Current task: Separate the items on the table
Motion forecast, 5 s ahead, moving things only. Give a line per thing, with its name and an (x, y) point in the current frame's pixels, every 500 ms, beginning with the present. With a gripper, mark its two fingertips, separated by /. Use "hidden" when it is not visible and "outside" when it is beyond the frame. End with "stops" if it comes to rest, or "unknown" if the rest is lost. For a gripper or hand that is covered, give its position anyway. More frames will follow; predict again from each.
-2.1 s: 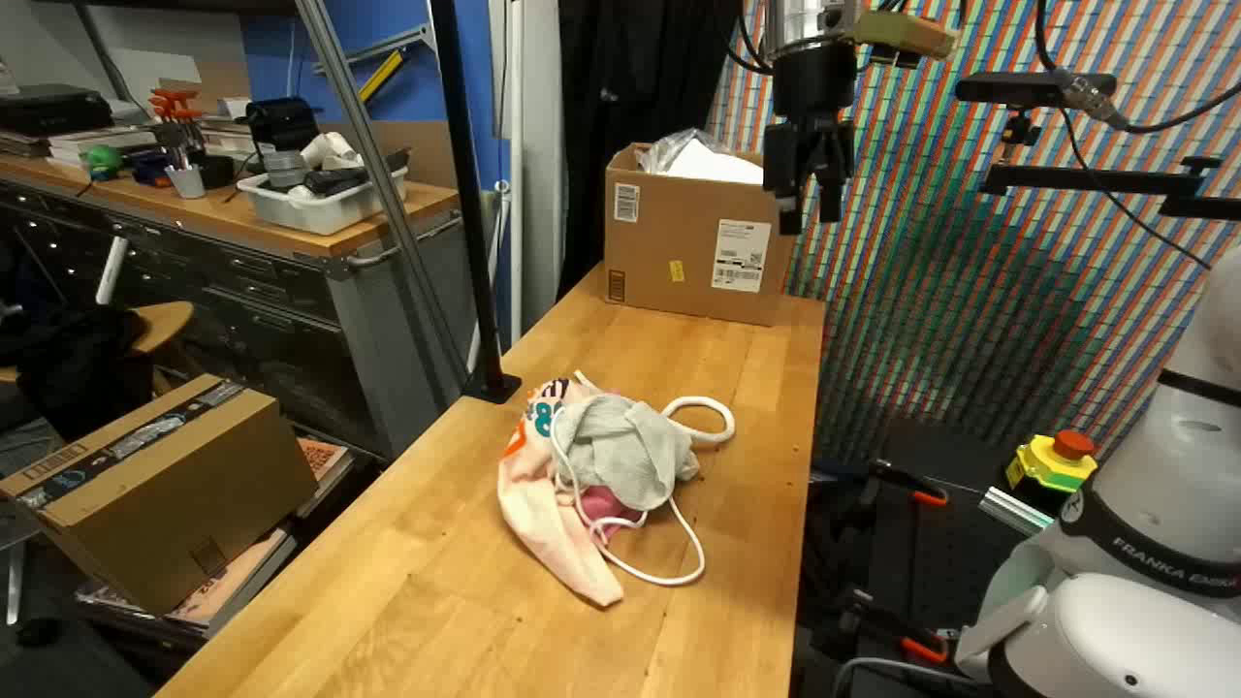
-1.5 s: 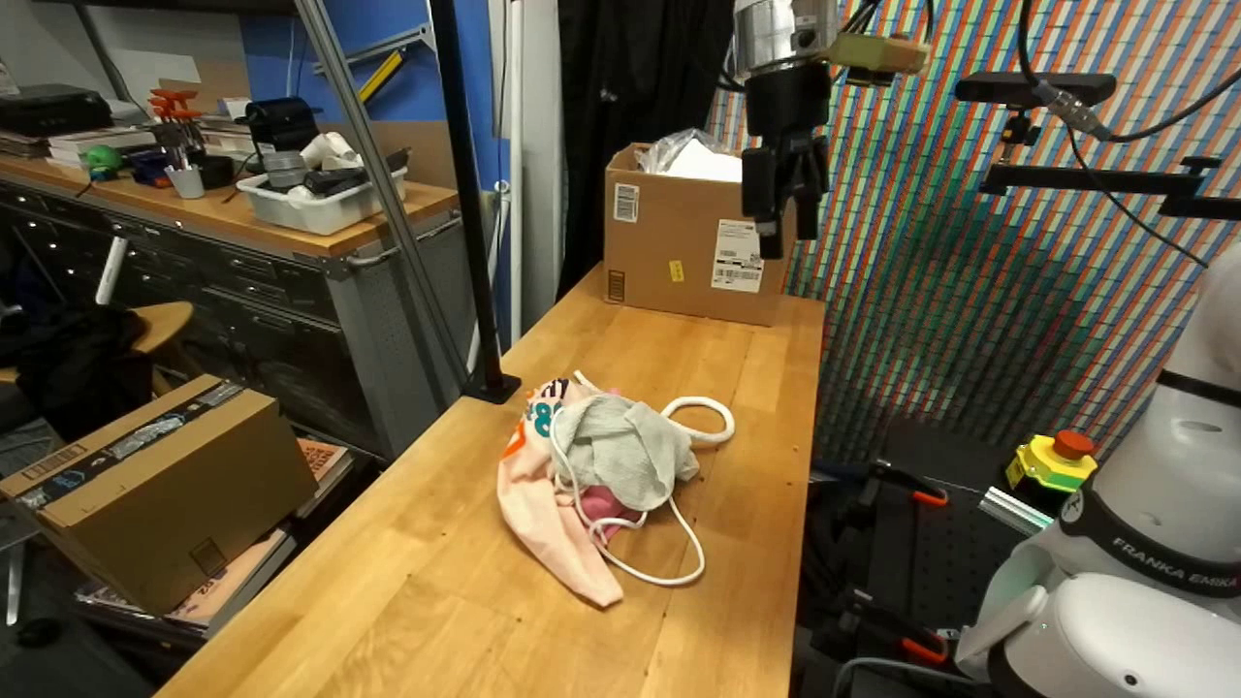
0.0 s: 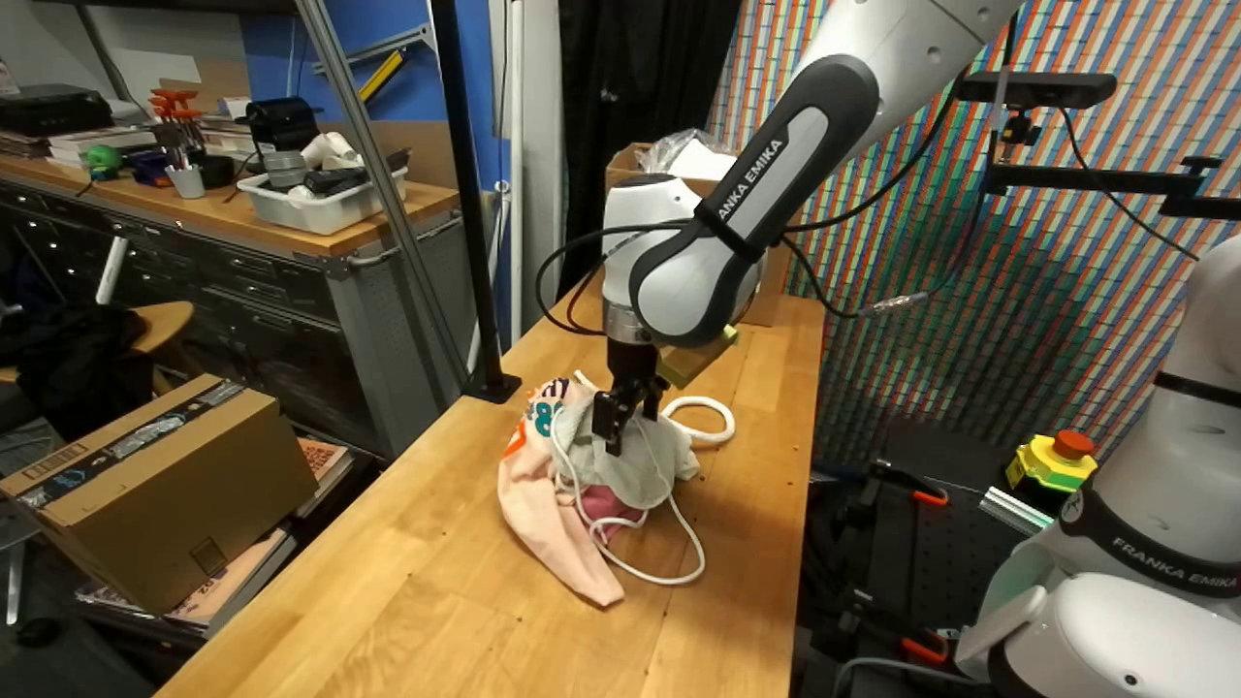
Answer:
light grey cloth: (624, 446) (626, 445) (624, 429) (642, 368) (660, 292) (674, 251) (685, 295) (683, 322) stops
gripper: (649, 419)/(616, 451) (639, 428)/(618, 447) (642, 407)/(638, 412) (659, 334)/(653, 339) (681, 251)/(675, 253) (700, 198)/(694, 199) (722, 185)/(696, 186) (706, 221)/(657, 229) (657, 307)/(605, 325) (612, 371)/(562, 401) (591, 398)/(544, 433)

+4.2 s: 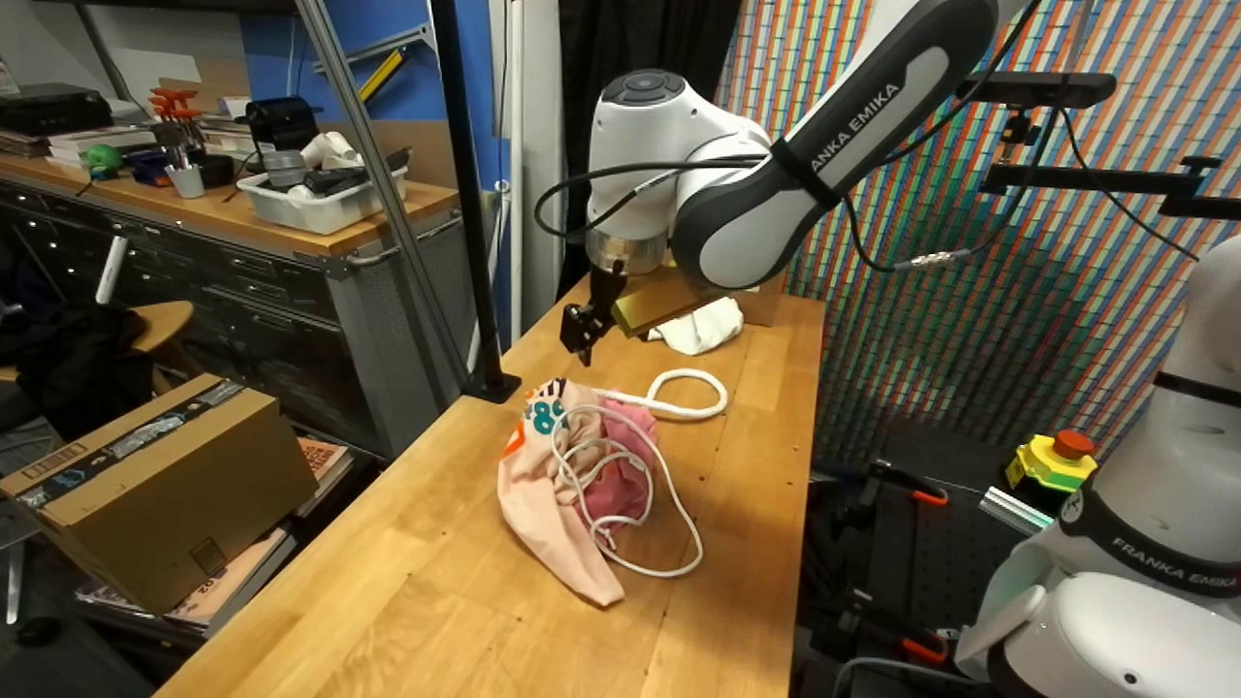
peach cloth with colourful print: (555, 491) (555, 491) (555, 491) (555, 491) (555, 491) (556, 492) (555, 494) (544, 487) (477, 502) (404, 572) (387, 623)
gripper: (639, 337)/(587, 360) (601, 386)/(551, 419) (583, 399)/(538, 434) (568, 397)/(525, 432) (562, 395)/(521, 430) (551, 407)/(532, 423) (545, 420)/(542, 422) (497, 400)/(493, 403) (438, 388)/(434, 389) (373, 448)/(366, 450) (328, 537)/(320, 538)

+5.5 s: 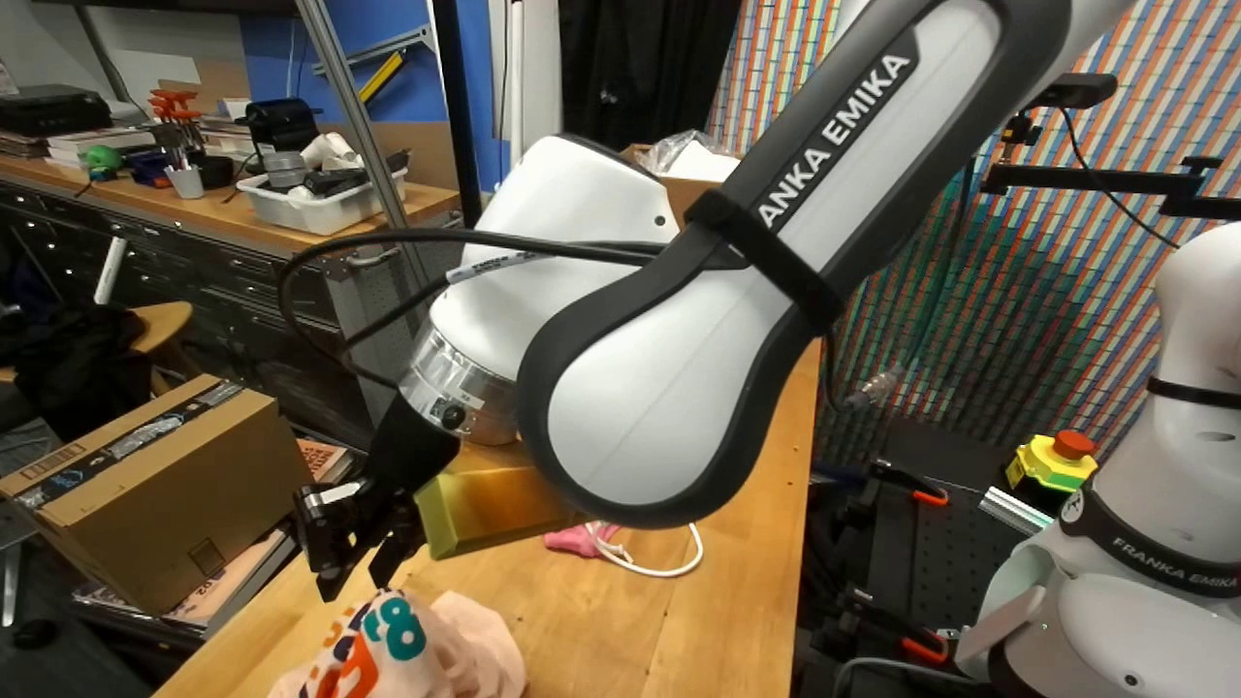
red plush radish with green leaves: hidden hidden hidden (549, 469) (549, 469) (549, 469) (549, 468) (549, 466) (549, 464) (544, 460) (493, 436)
thin white rope: (617, 496) (617, 496) (617, 496) (617, 496) (617, 496) (617, 496) (616, 496) (616, 495) (615, 495) (610, 493) (591, 489)
pink cloth: (593, 483) (593, 483) (593, 483) (593, 483) (593, 483) (593, 483) (593, 482) (591, 481) (590, 479) (585, 477) (555, 470)
gripper: (373, 578)/(328, 590) (466, 494)/(389, 517) (539, 414)/(483, 442) (560, 414)/(513, 451) (564, 414)/(526, 455) (561, 407)/(528, 451) (553, 404)/(522, 449) (557, 399)/(527, 443) (554, 410)/(539, 433) (545, 416)/(542, 420) (497, 386)/(493, 389)

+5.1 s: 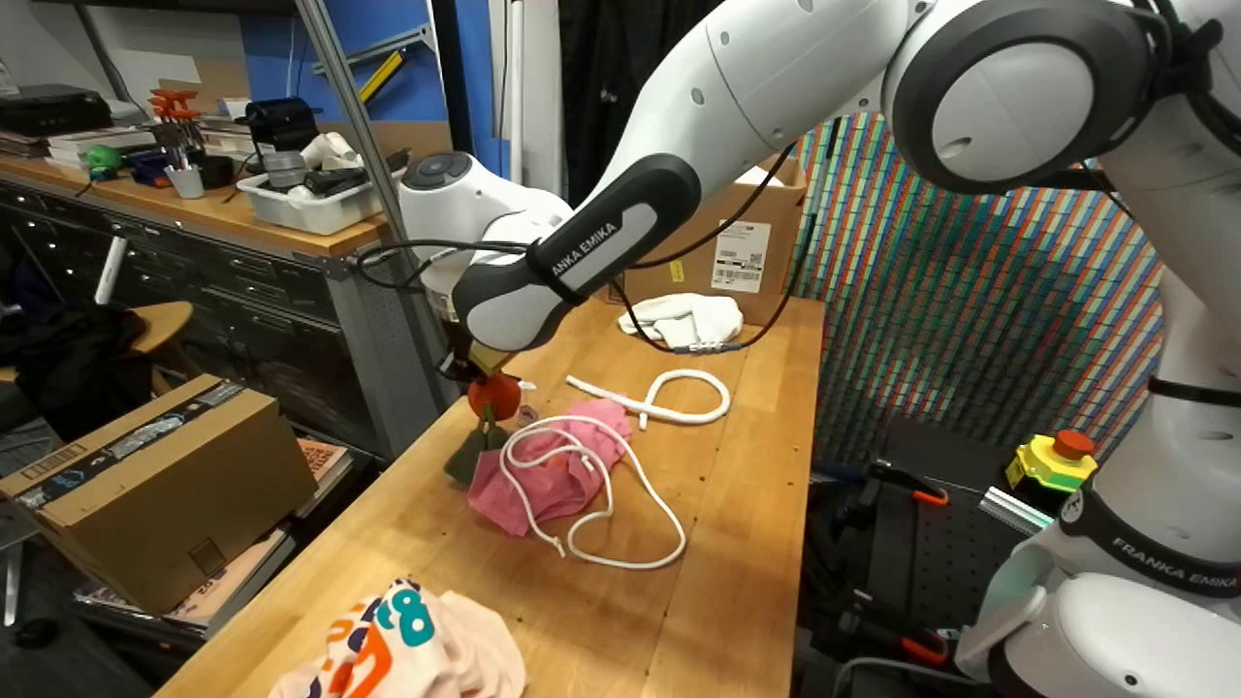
red plush radish with green leaves: (485, 432) (465, 400) (562, 428) (671, 467) (780, 545) (787, 635) (756, 666) (719, 681) (686, 694) stops
gripper: (490, 379)/(486, 383) (472, 343)/(467, 346) (549, 369)/(545, 373) (643, 402)/(641, 407) (731, 470)/(731, 476) (752, 574)/(750, 581) (708, 657)/(704, 663) (705, 687)/outside (695, 637)/(653, 684) (633, 512)/(597, 562) (594, 423)/(554, 456)

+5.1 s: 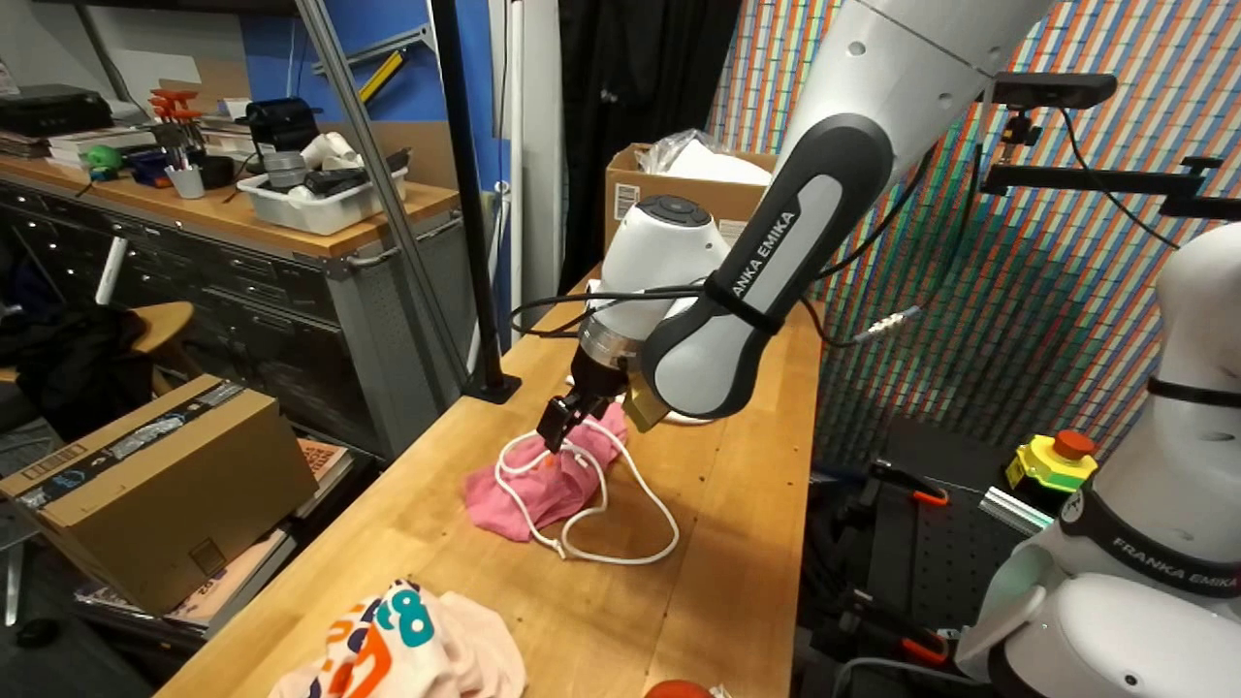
thin white rope: (584, 489) (584, 489) (584, 491) (585, 492) (589, 492) (598, 489) (607, 486) (607, 482) (628, 475) (660, 466) (702, 465)
pink cloth: (547, 471) (547, 471) (547, 471) (548, 473) (553, 473) (563, 472) (574, 469) stops
gripper: (593, 418)/(553, 449) (597, 418)/(556, 448) (599, 416)/(558, 446) (611, 404)/(571, 433) (624, 410)/(585, 440) (619, 418)/(596, 437) (610, 428)/(607, 430) (597, 415)/(594, 418) (646, 408)/(644, 411) (717, 384)/(716, 387) (779, 360)/(778, 362)

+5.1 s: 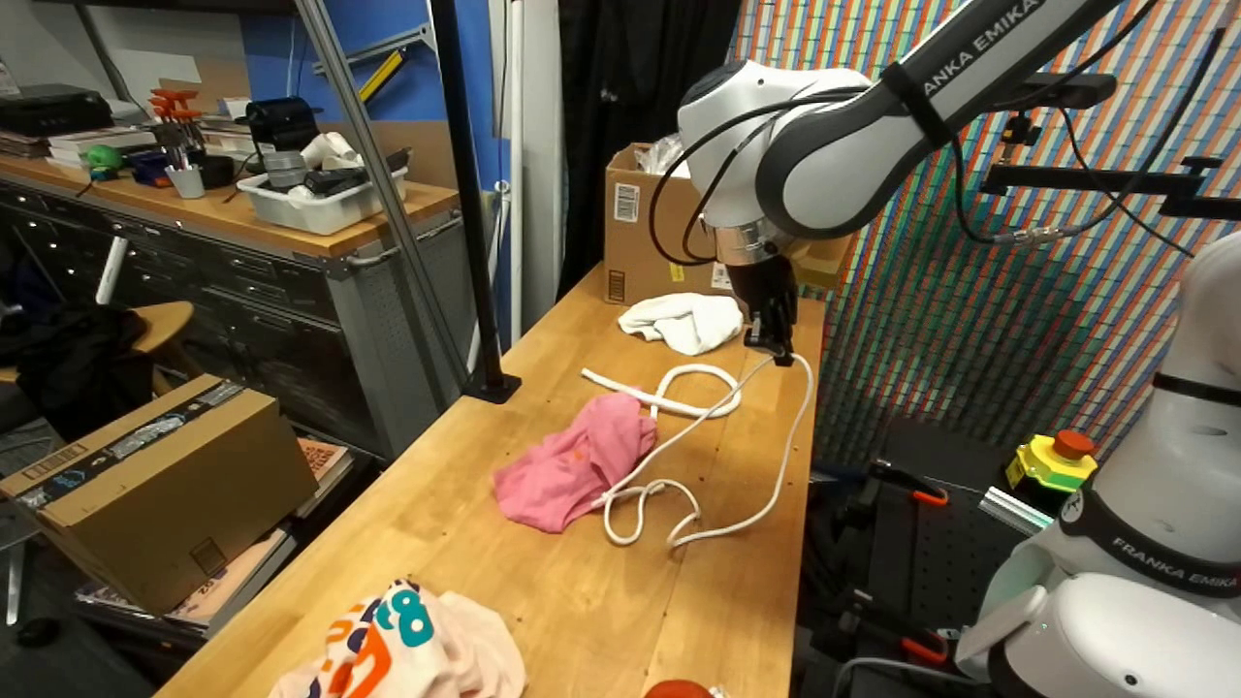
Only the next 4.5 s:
thin white rope: (708, 465) (733, 456) (737, 454) (721, 468) (714, 478) (715, 485) (714, 495) (714, 502) stops
gripper: (785, 358)/(784, 360) (823, 332)/(822, 335) (828, 331)/(827, 333) (789, 372)/(788, 374) (772, 395)/(770, 398) (774, 412)/(772, 414) (768, 430)/(761, 443) (754, 412)/(732, 442) (704, 407)/(676, 441) (654, 424)/(625, 469)

